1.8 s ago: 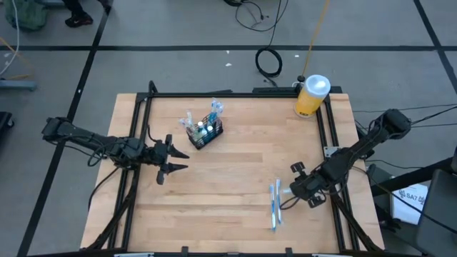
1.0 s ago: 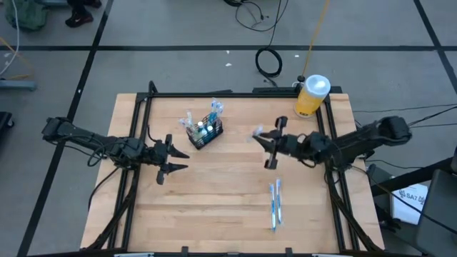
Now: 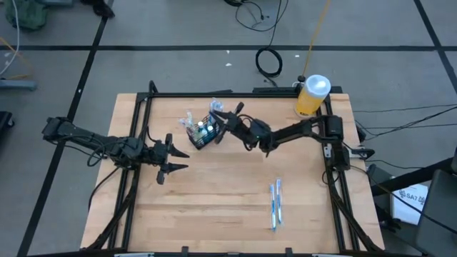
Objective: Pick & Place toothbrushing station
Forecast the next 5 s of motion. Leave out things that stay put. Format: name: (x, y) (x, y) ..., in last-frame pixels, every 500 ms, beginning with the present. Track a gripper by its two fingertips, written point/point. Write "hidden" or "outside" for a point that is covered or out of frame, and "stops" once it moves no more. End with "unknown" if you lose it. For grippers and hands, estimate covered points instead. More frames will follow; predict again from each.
robot's right gripper: (211, 111)/(211, 110) (211, 112)/(212, 112) (214, 115)/(215, 114) (214, 117)/(217, 114) (213, 125)/(217, 117) (231, 159)/(234, 150) (274, 183)/(280, 175) (280, 189)/(286, 184) (270, 188)/(275, 183) (271, 191)/(275, 187) (273, 187)/(275, 185)

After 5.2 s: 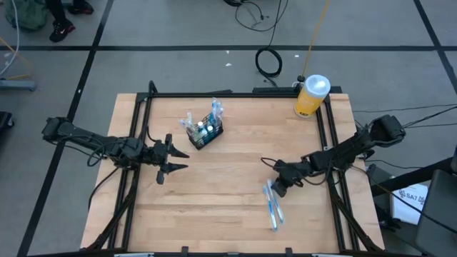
wrapped blue and white toothbrush: (276, 201) (260, 175) (242, 149) (229, 148) (228, 151) (229, 151) (229, 150) (229, 149) (229, 148) (222, 144) (207, 135)
robot's left gripper: (190, 157)/(188, 166) (190, 156)/(188, 165) (194, 152)/(193, 161) (207, 150)/(208, 159) (223, 142)/(225, 151) (226, 142)/(228, 151) (229, 141)/(231, 150) (231, 141)/(233, 149) (232, 144)/(232, 146) (230, 146)/(230, 146) (203, 133)/(203, 134)
robot's right gripper: (272, 185)/(272, 185) (255, 164)/(255, 164) (240, 138)/(240, 138) (229, 143)/(229, 143) (228, 145)/(228, 145) (229, 146)/(229, 146) (229, 145)/(229, 145) (229, 145)/(229, 145) (229, 145)/(229, 145) (230, 146)/(230, 140) (231, 150)/(231, 141)

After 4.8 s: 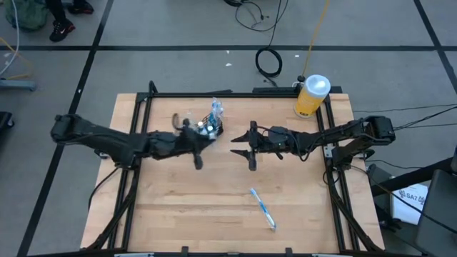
wrapped blue and white toothbrush: (211, 138) (202, 131) (192, 123) (189, 121) (191, 122) (191, 123) (191, 124) stops
robot's left gripper: (216, 138)/(217, 139) (183, 125)/(183, 125) (186, 120)/(187, 121) (189, 115)/(190, 115) (194, 118)/(195, 119) (194, 121)/(195, 122) (193, 125)/(194, 126) (192, 129)/(192, 129) (192, 130)/(192, 130) (191, 129)/(196, 133) (192, 124)/(196, 128)

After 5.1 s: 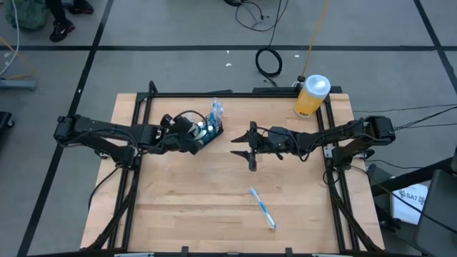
wrapped blue and white toothbrush: (264, 209) (264, 209) (264, 209) (264, 209) (264, 209) (261, 209) (262, 206) (261, 191) (247, 148) (228, 124) (213, 116)
robot's right gripper: (231, 150)/(231, 141) (231, 150)/(231, 141) (233, 164)/(234, 156) (259, 202)/(260, 194) (259, 201)/(261, 192) (254, 203)/(255, 195) (257, 199)/(257, 197) (250, 188)/(250, 188) (245, 137)/(245, 137) (229, 116)/(229, 116) (211, 106)/(211, 106)

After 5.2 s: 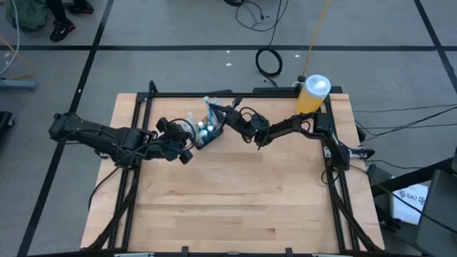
robot's left gripper: (190, 132)/(192, 134) (190, 132)/(192, 134) (190, 132)/(191, 134) (190, 136)/(191, 137) (190, 137)/(191, 138) (190, 136)/(191, 138) (190, 138)/(191, 139) (183, 135)/(184, 136) (173, 138)/(173, 140) (170, 159)/(169, 161) (165, 157)/(164, 160)
robot's right gripper: (210, 103)/(210, 103) (210, 103)/(210, 103) (210, 108)/(210, 108) (217, 112)/(217, 112) (217, 119)/(217, 119) (216, 121)/(218, 119) (217, 128)/(221, 121) (236, 136)/(239, 129) (266, 143)/(266, 142) (288, 169)/(288, 169) (304, 166)/(304, 165)

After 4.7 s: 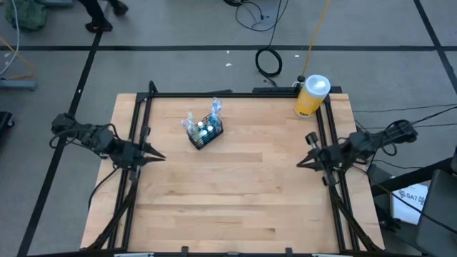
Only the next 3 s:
robot's left gripper: (168, 158)/(167, 160) (164, 157)/(164, 159) (173, 162)/(172, 164) (176, 161)/(176, 163) stops
robot's right gripper: (298, 166)/(298, 165) (302, 169)/(302, 168) (298, 172)/(298, 172) (295, 174)/(295, 174) (292, 177)/(292, 176) stops

